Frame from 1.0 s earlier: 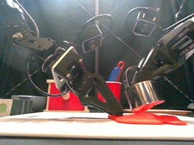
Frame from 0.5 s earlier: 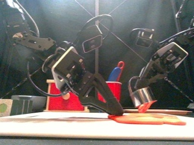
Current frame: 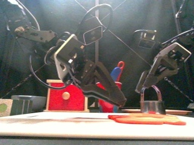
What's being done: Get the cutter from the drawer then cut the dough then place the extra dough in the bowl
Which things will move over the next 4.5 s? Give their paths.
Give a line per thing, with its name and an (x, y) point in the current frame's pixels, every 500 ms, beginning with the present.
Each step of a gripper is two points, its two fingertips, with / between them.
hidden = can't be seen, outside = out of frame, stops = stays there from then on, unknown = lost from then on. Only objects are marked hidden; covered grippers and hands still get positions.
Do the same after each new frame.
red dough sheet: (147, 119) (147, 119) (147, 119) (147, 119) (147, 119) (137, 113) (92, 84) (65, 77) (49, 81) (33, 86)
left gripper: (122, 106)/(125, 103) (127, 94)/(139, 86) (134, 103)/(142, 97) (140, 111)/(146, 108) (143, 117)/(146, 114) (131, 108)/(134, 106) (90, 68)/(93, 66) (65, 57)/(68, 55) (50, 64)/(53, 63) (35, 71)/(38, 70)
right gripper: (143, 89)/(137, 92) (142, 82)/(140, 81) (144, 84)/(141, 83) (146, 85)/(143, 85) (148, 85)/(144, 86) (149, 85)/(145, 85) (149, 85)/(145, 86) (148, 86)/(145, 86) (147, 86)/(144, 86) (145, 87)/(143, 86)

